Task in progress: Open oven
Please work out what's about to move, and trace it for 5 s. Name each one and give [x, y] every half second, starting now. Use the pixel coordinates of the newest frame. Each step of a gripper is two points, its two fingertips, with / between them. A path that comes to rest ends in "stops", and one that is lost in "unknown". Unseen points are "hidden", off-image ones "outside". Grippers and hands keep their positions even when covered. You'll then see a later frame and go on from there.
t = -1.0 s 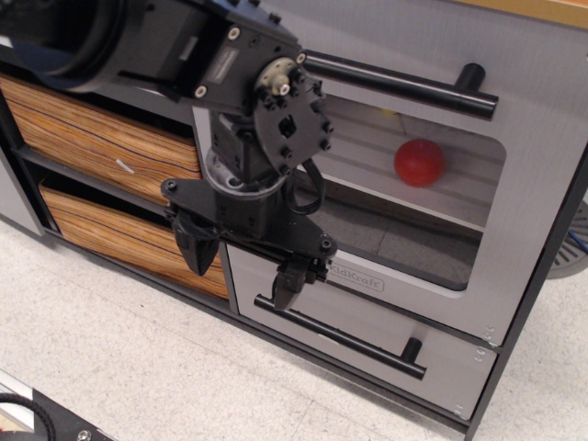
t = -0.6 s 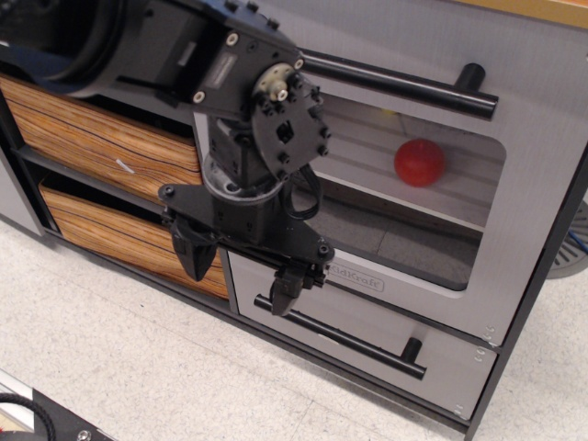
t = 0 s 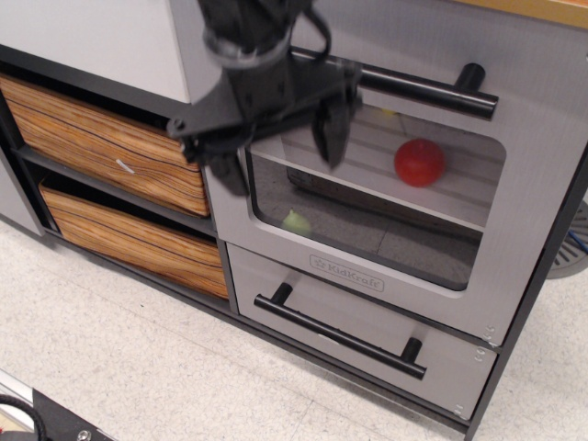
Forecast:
silver oven door with window and black handle: [370, 154] [370, 154] [370, 154] [370, 154] [339, 164] [336, 168] [337, 165] [336, 167] [334, 169] [337, 167] [342, 161]
black robot gripper: [241, 195]/[333, 167] [265, 131]/[336, 74] [285, 99]/[336, 35] [289, 118]/[339, 56] [275, 182]/[333, 110] [253, 187]/[326, 131] [204, 237]/[300, 196] [130, 290]/[220, 265] [44, 266]/[135, 238] [21, 222]/[97, 191] [0, 190]/[65, 158]

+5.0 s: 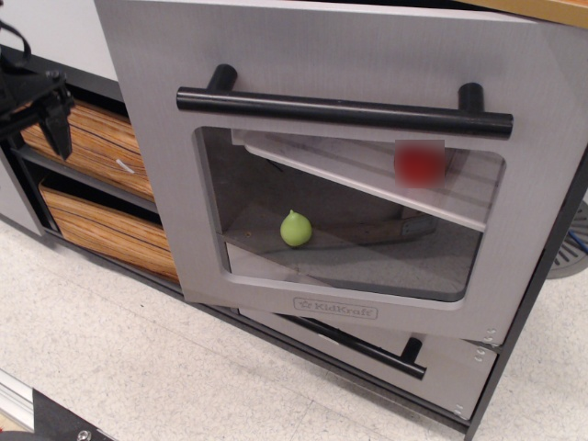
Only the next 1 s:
black robot gripper: [0, 190]/[65, 158] [38, 157]/[102, 122] [61, 150]/[124, 112]

